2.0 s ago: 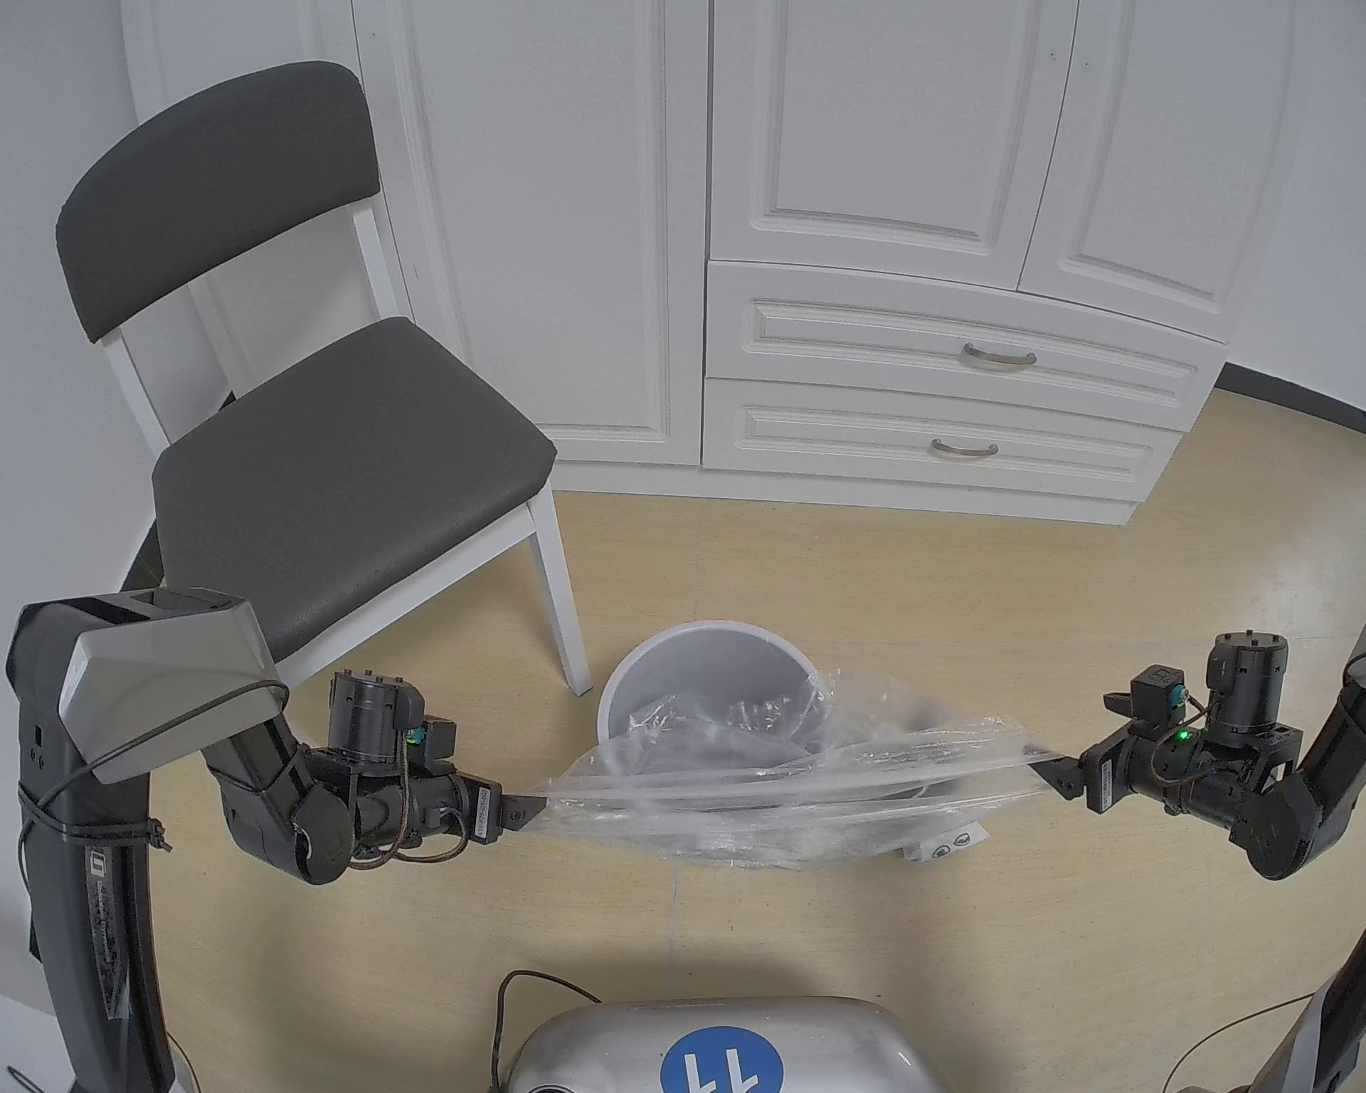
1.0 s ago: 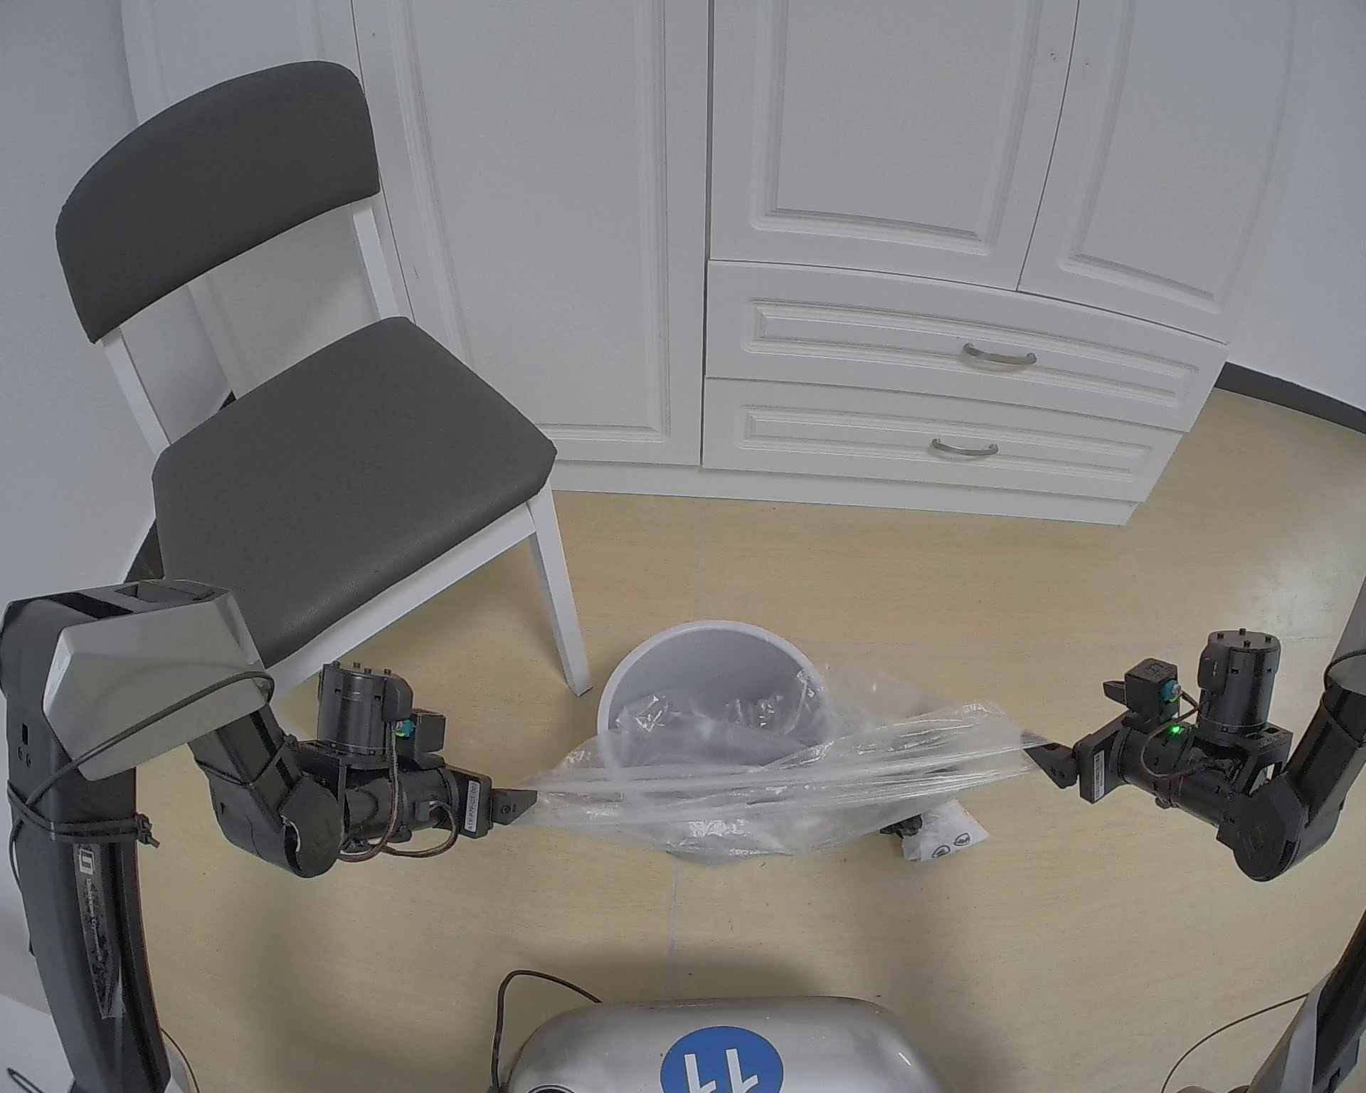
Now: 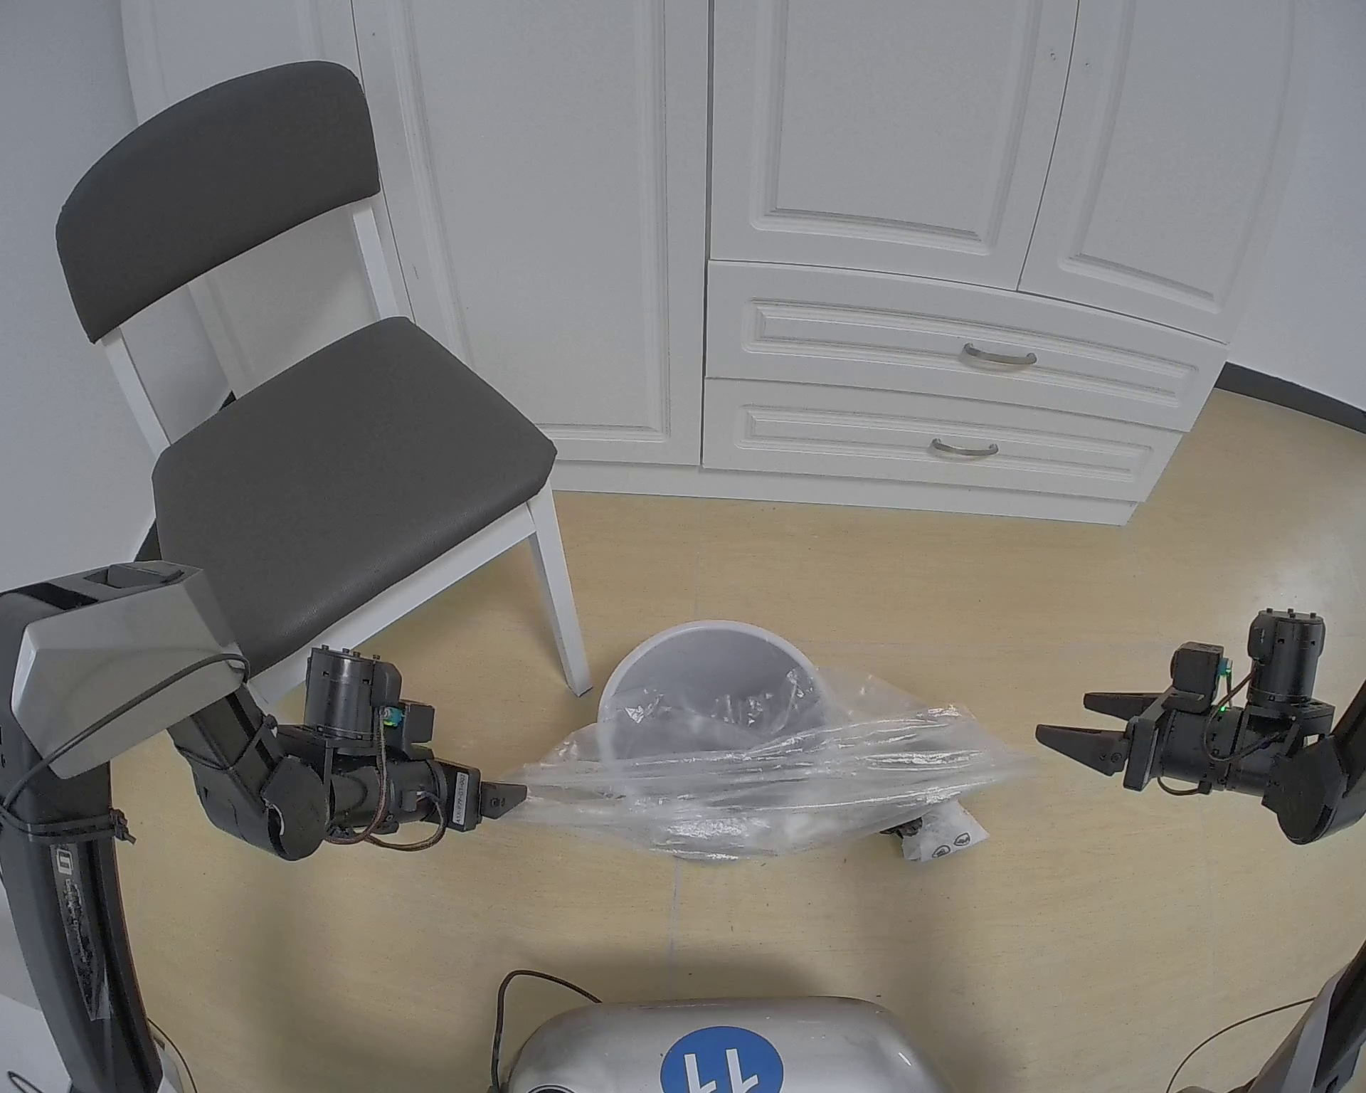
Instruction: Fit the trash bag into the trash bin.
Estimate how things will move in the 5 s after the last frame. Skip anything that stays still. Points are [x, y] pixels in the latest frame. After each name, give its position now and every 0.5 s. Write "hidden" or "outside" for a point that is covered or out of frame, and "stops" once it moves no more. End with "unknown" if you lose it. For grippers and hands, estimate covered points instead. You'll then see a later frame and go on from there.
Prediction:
clear plastic trash bag: [764, 768] [760, 776] [750, 779] [742, 777] [739, 772] [725, 755] [719, 736] [728, 717] [731, 709] [756, 711] [774, 731]
robot's left gripper: [464, 779] [470, 780] [484, 790] [483, 786] [480, 784] [472, 774] [519, 719] [558, 708] [562, 711] [589, 725] [630, 719]
robot's right gripper: [1091, 720] [1069, 689] [851, 754] [777, 786] [766, 780] [725, 704] [711, 617] [773, 599] [787, 578] [854, 591] [888, 659]

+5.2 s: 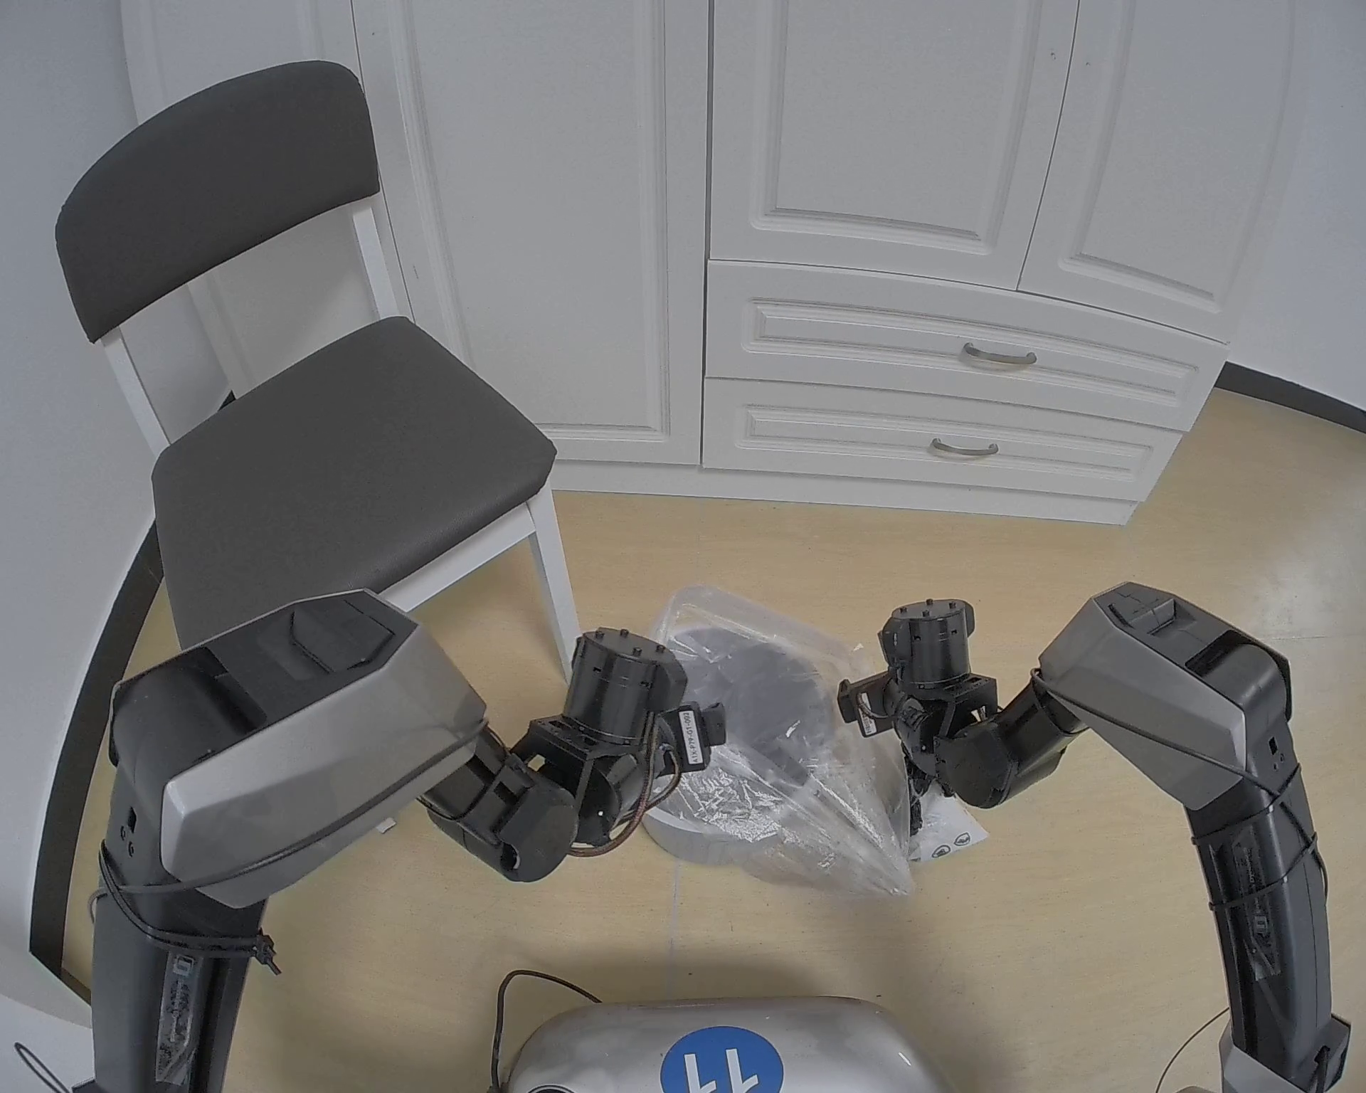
clear plastic trash bag: [775, 743] [771, 741] [767, 747] [746, 765] [721, 783] stops
robot's left gripper: [655, 722] [661, 742] [645, 765] [607, 774] [555, 771] [558, 750] [547, 774] [537, 792] [530, 787] [532, 774] [538, 774]
robot's right gripper: [898, 672] [890, 662] [900, 669] [931, 683] [952, 705] [942, 732] [921, 736] [914, 741] [902, 739] [855, 726] [825, 701]

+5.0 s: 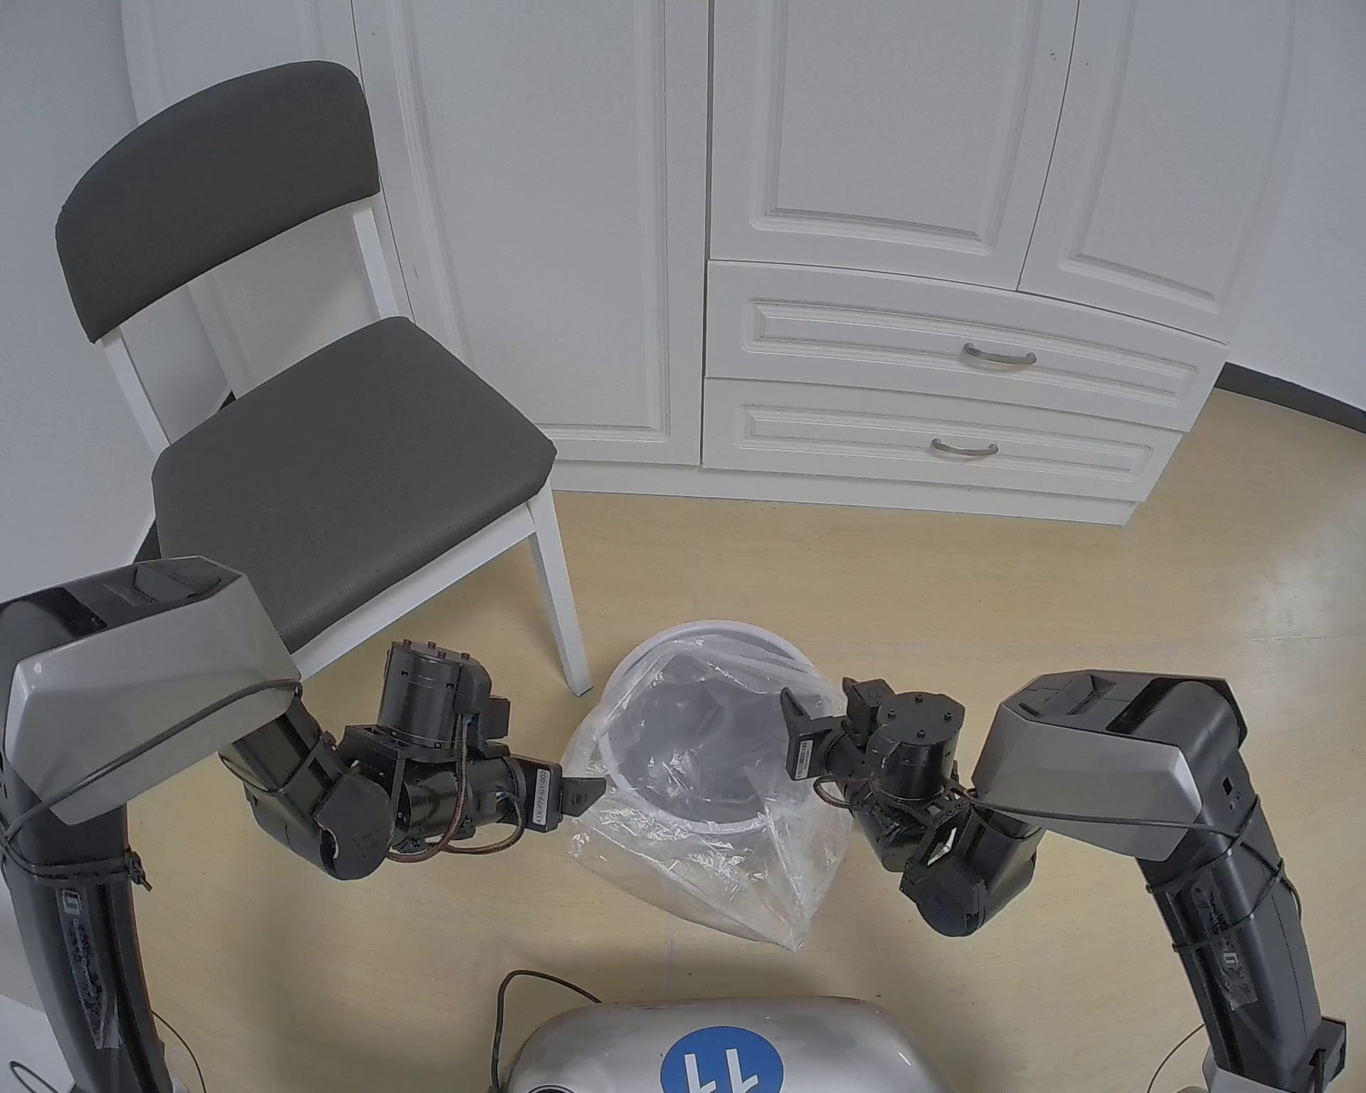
clear plastic trash bag: [715, 786] [715, 786] [715, 786] [715, 786] [715, 786] [715, 784] [719, 774] [723, 755] [726, 736] stops
robot's left gripper: [538, 774] [544, 762] [550, 756] [550, 755] [549, 755] [542, 752] [539, 748] [539, 740] [560, 722] [579, 704] [546, 670]
robot's right gripper: [825, 701] [818, 676] [827, 632] [831, 625] [850, 681] [815, 681] [787, 645] [780, 563] [736, 587] [760, 613] [871, 659]

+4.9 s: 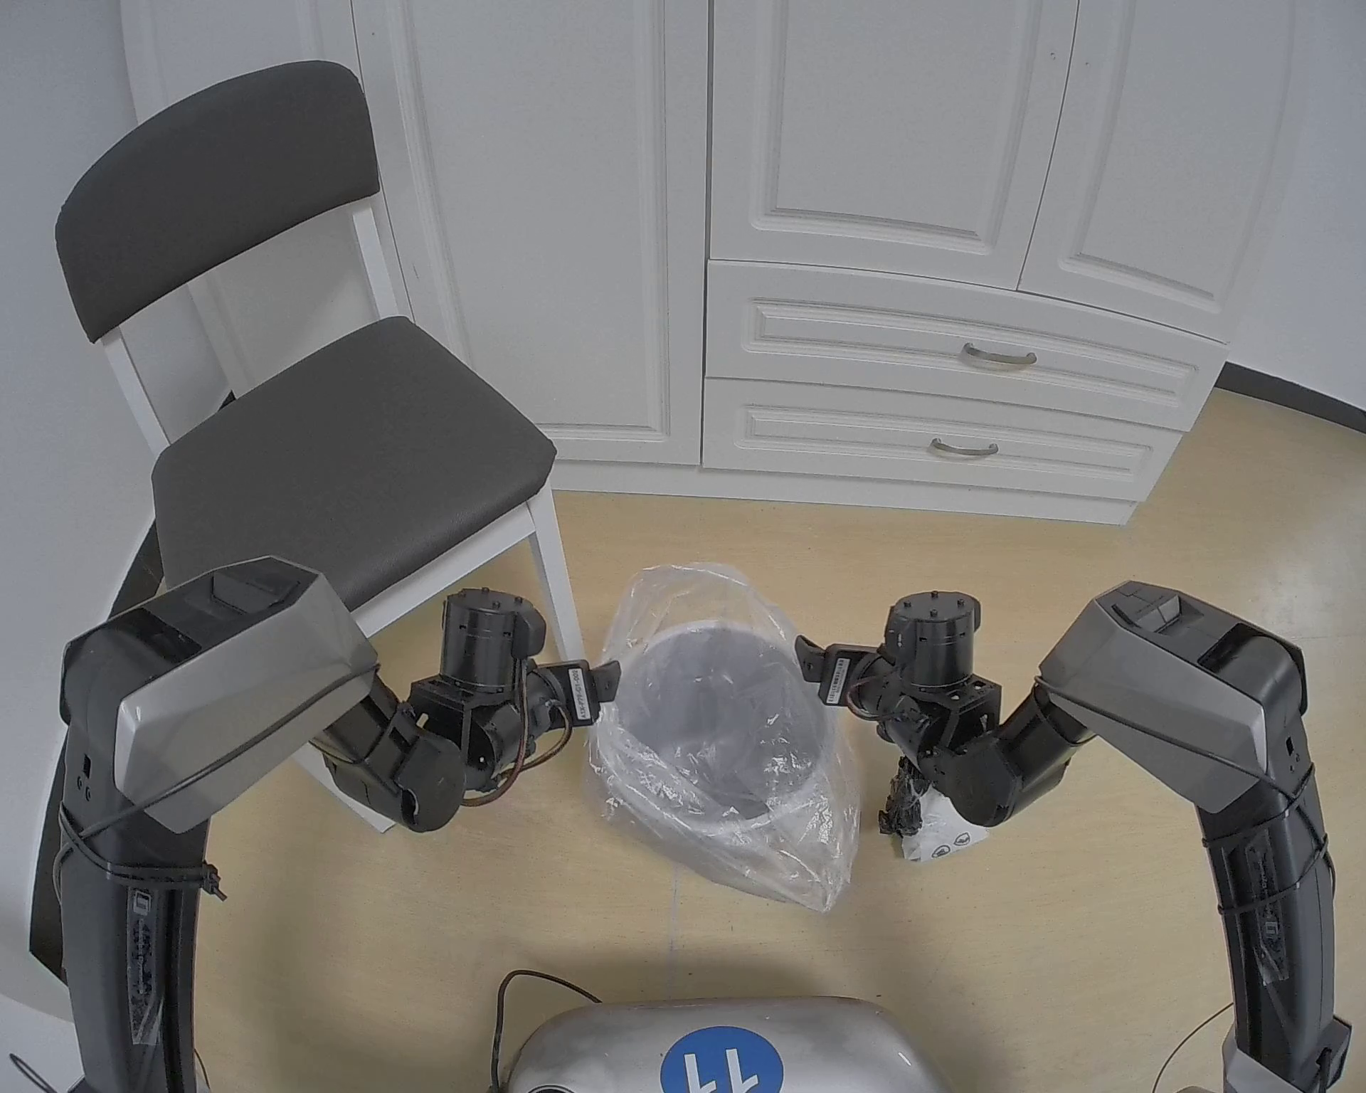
robot's left gripper: [555, 677] [516, 656] [519, 673] [527, 686] [531, 691] [541, 688] [546, 682] [543, 687] [542, 656] [543, 658] [529, 650]
robot's right gripper: [858, 652] [871, 681] [841, 694] [860, 672] [862, 665] [874, 654] [879, 655] [880, 659] [877, 647] [871, 655] [857, 705]

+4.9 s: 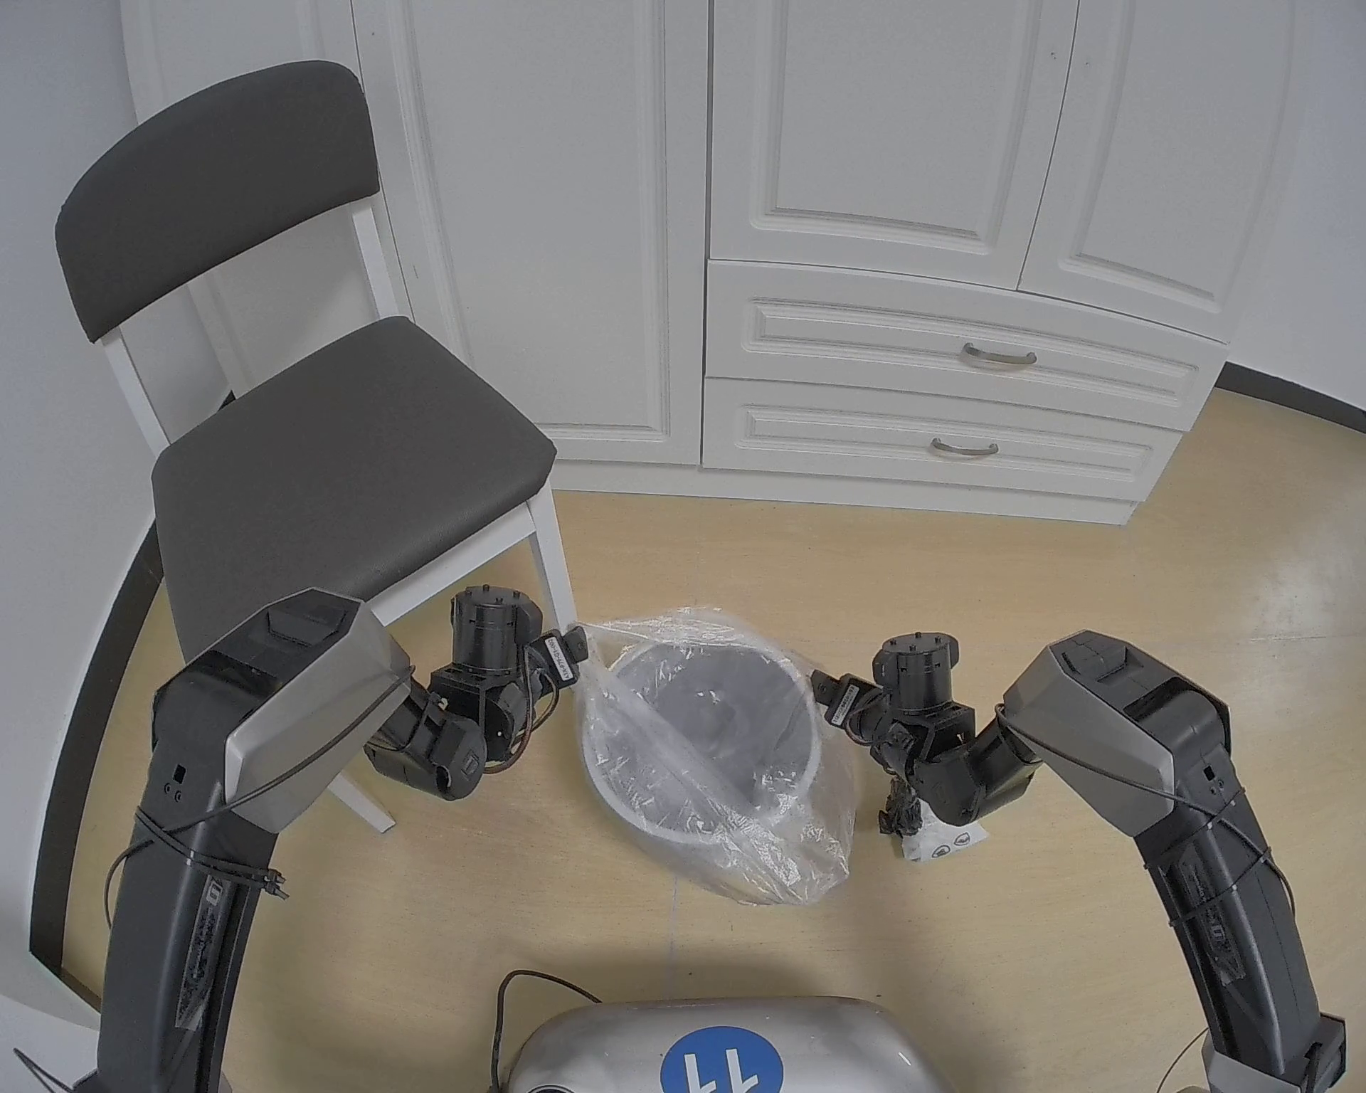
robot's left gripper: [531, 653] [524, 641] [525, 628] [523, 668] [521, 714] [504, 696] [504, 702] [513, 681] [519, 693] [518, 698] [520, 718]
robot's right gripper: [861, 697] [847, 686] [843, 679] [840, 688] [844, 697] [851, 684] [845, 671] [808, 705] [775, 736] [765, 734] [758, 738]

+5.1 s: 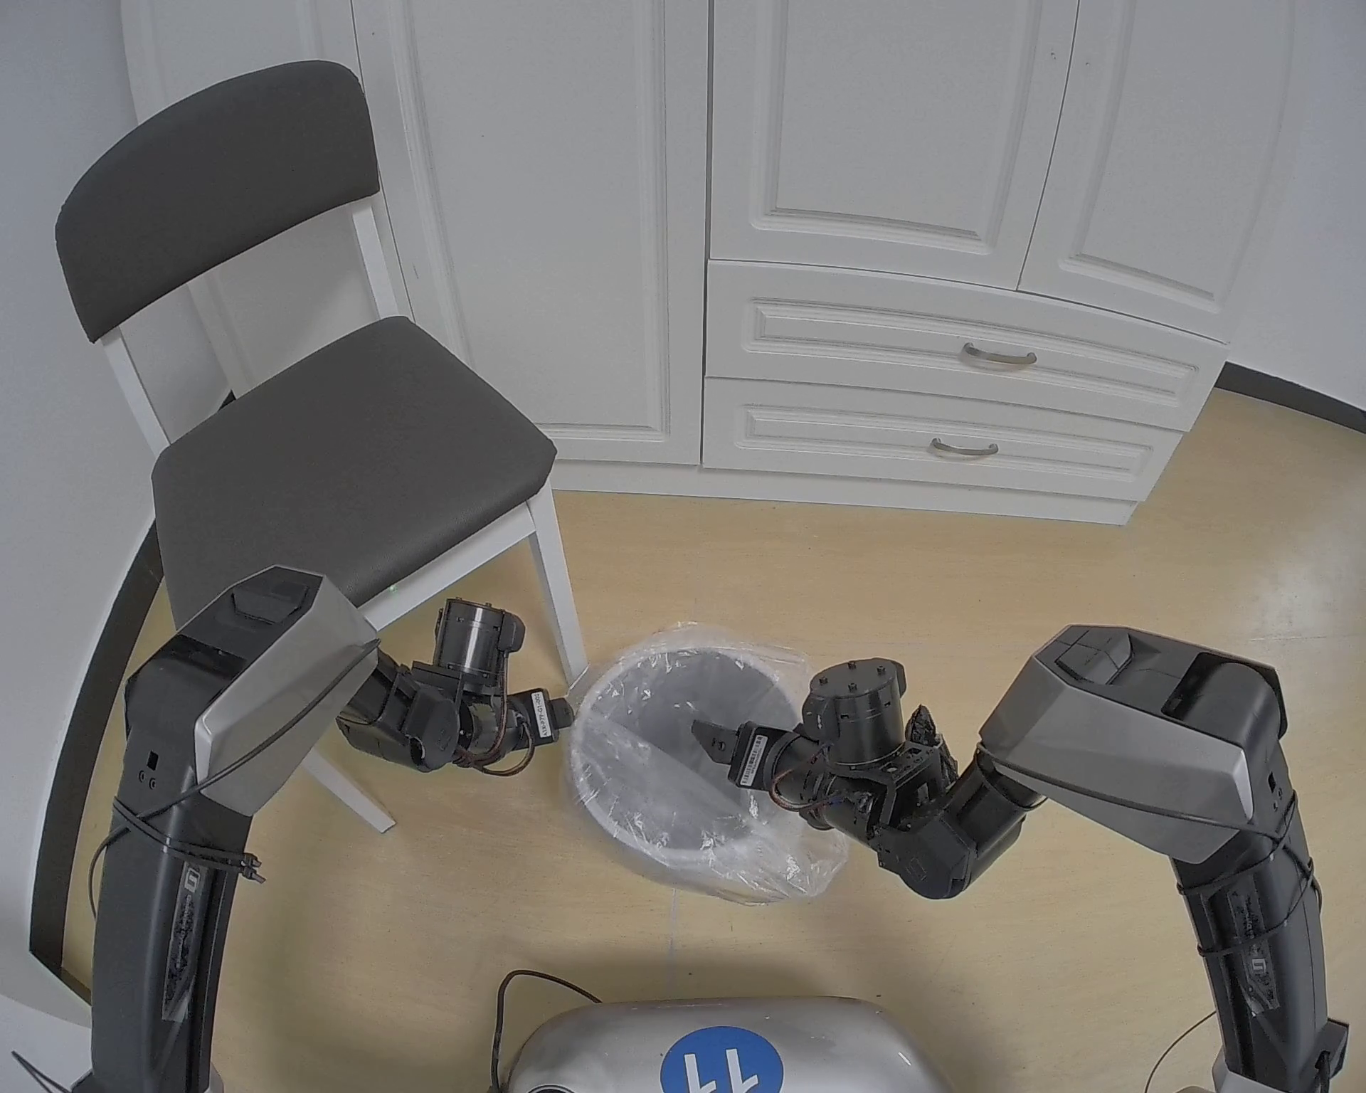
robot's left gripper: [519, 725] [510, 737] [500, 736] [488, 713] [494, 703] [543, 719] [526, 717] [521, 718] [518, 723] stops
robot's right gripper: [756, 740] [750, 746] [731, 760] [688, 870] [618, 922] [608, 912] [599, 916] [599, 899] [596, 906] [600, 919] [599, 923]

